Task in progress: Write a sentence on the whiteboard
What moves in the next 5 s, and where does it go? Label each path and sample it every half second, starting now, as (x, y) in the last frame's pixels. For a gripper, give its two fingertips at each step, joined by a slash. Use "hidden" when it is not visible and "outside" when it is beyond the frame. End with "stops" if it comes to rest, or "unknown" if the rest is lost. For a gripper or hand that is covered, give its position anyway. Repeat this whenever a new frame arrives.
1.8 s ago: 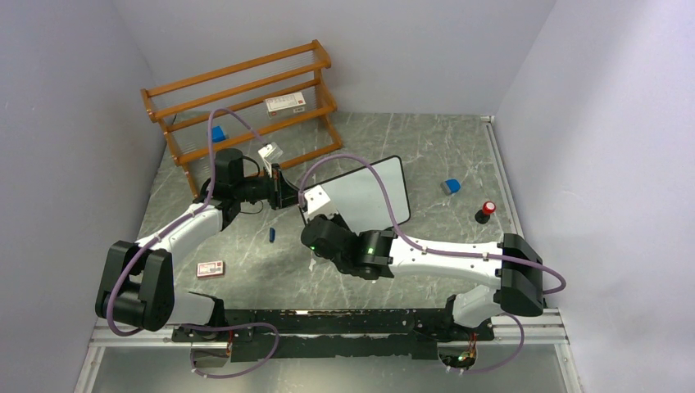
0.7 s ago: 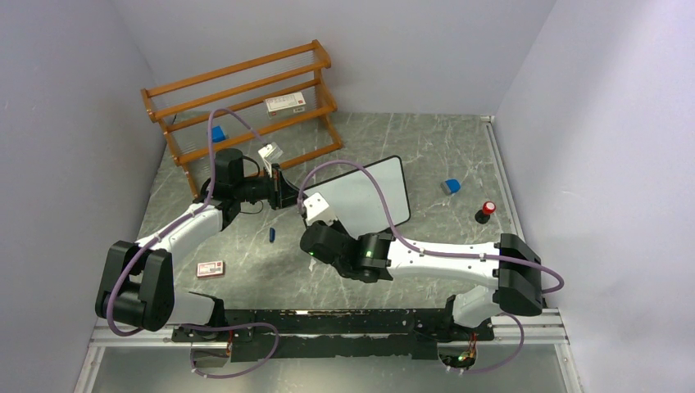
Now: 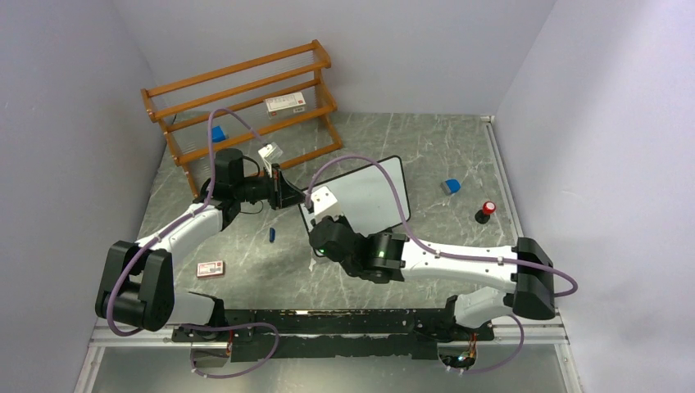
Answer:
white marker pen: hidden (324, 216) (321, 217) (320, 217) hidden hidden hidden (335, 217) (338, 219) (332, 222) (326, 226)
robot's left gripper: (307, 197)/(308, 198) (307, 197)/(308, 198) (307, 197)/(308, 198) (307, 197)/(308, 198) (307, 197)/(308, 198) (307, 197)/(308, 198) (307, 197)/(308, 198) (305, 196)/(308, 198) (288, 178)/(301, 192) (295, 186)/(306, 217) (312, 200)/(316, 228)
robot's right gripper: (325, 228)/(328, 226) (336, 222)/(339, 221) (334, 223)/(337, 222) (333, 223)/(336, 221) (333, 223)/(336, 221) (335, 227)/(338, 226) (337, 233)/(340, 231) (341, 229)/(344, 228) (347, 228)/(350, 226) (338, 228)/(340, 226) (329, 230)/(331, 228)

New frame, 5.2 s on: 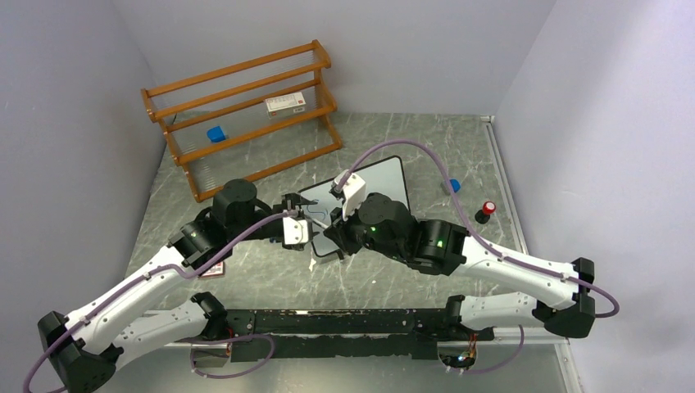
white marker pen: (325, 227) (324, 227) (323, 225) (323, 223) (322, 224) (323, 222) (324, 221) (324, 220) (331, 218) (343, 215) (349, 213)
robot's left gripper: (318, 204)/(320, 231) (321, 221)/(321, 222) (321, 220)/(321, 222) (321, 219)/(321, 222) (321, 220)/(321, 222) (321, 217)/(321, 219) (321, 217)/(321, 220) (321, 217)/(321, 220) (318, 207)/(319, 220) (293, 176)/(306, 199) (300, 178)/(312, 195)
robot's right gripper: (326, 230)/(328, 228) (324, 228)/(327, 226) (320, 223)/(328, 218) (321, 220)/(327, 216) (322, 221)/(323, 220) (323, 219)/(324, 218) (323, 221)/(326, 219) (324, 222)/(327, 220) (329, 220)/(331, 218) (349, 217)/(351, 216) (351, 214)/(353, 213)

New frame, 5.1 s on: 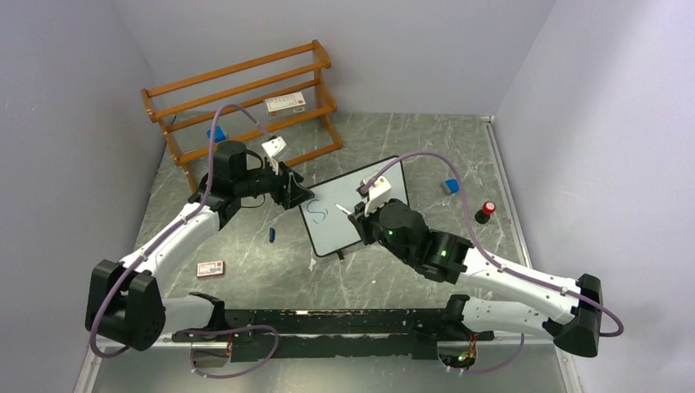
white marker pen: (349, 213) (344, 217) (335, 226) (329, 231) (323, 230) (322, 229) stops
robot's left gripper: (303, 179)/(314, 194) (312, 187)/(315, 192) stops
robot's right gripper: (351, 215)/(353, 213) (346, 217)/(349, 216) (340, 228)/(342, 226) (337, 227)/(339, 226) (333, 225)/(335, 224) (333, 224)/(335, 222) (333, 223)/(335, 222) (334, 225)/(337, 223) (336, 230)/(338, 229) (334, 227)/(337, 226) (334, 222)/(337, 221)

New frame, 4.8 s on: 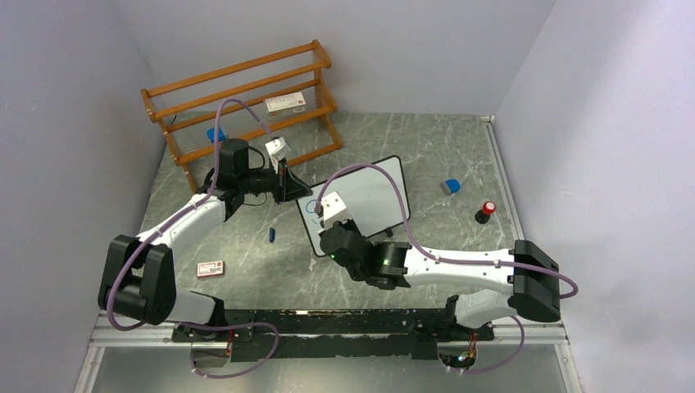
white marker pen: (323, 226) (326, 223) (328, 224) (328, 225) (328, 225) (329, 224) (329, 222) (333, 217) (336, 219) (338, 219) (344, 215)
robot's right gripper: (334, 224)/(336, 222) (337, 220)/(339, 219) (339, 224)/(341, 223) (339, 226)/(341, 225) (339, 227)/(341, 226) (340, 224)/(342, 223) (339, 220)/(341, 219) (343, 216)/(345, 214) (346, 221)/(348, 220) (346, 223)/(348, 222) (350, 215)/(352, 214)

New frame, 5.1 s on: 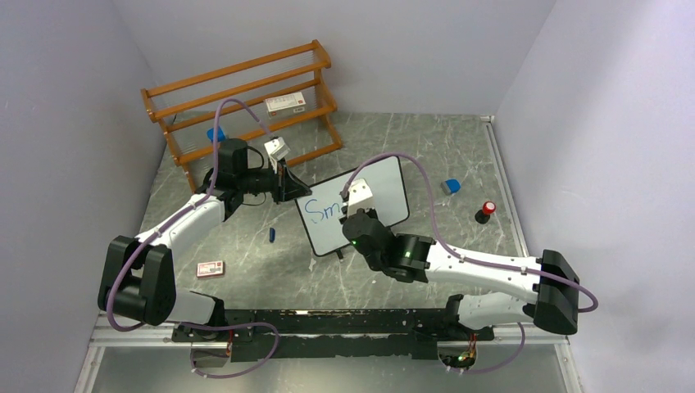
white marker pen: (345, 214) (343, 211) (342, 211) (344, 212) (345, 213) (346, 213) (346, 214) (347, 215) (352, 207) (352, 198) (349, 198)
robot's right gripper: (351, 214)/(353, 213) (347, 212)/(350, 211) (348, 211)/(350, 210) (351, 213)/(353, 212) (350, 214)/(352, 213) (349, 214)/(351, 213) (351, 216)/(353, 215) (352, 219)/(354, 218) (358, 208)/(360, 207) (352, 199)/(354, 198) (351, 199)/(353, 198)

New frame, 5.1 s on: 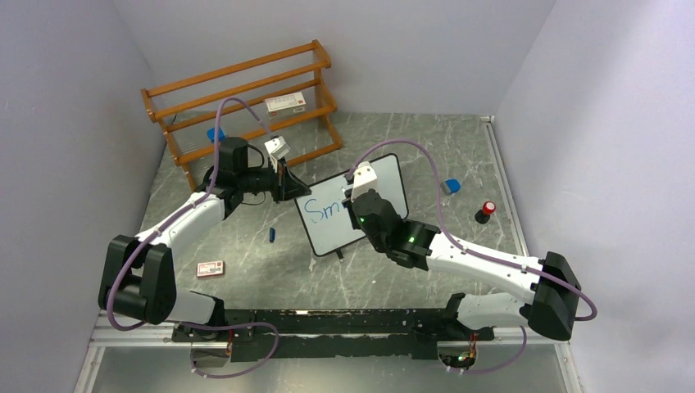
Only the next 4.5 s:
white marker pen: (349, 198) (350, 203) (351, 210) (353, 211) (358, 211) stops
robot's right gripper: (351, 200)/(353, 199) (352, 208)/(355, 207) (355, 216)/(357, 215) (358, 218)/(360, 217) (359, 213)/(362, 212) stops

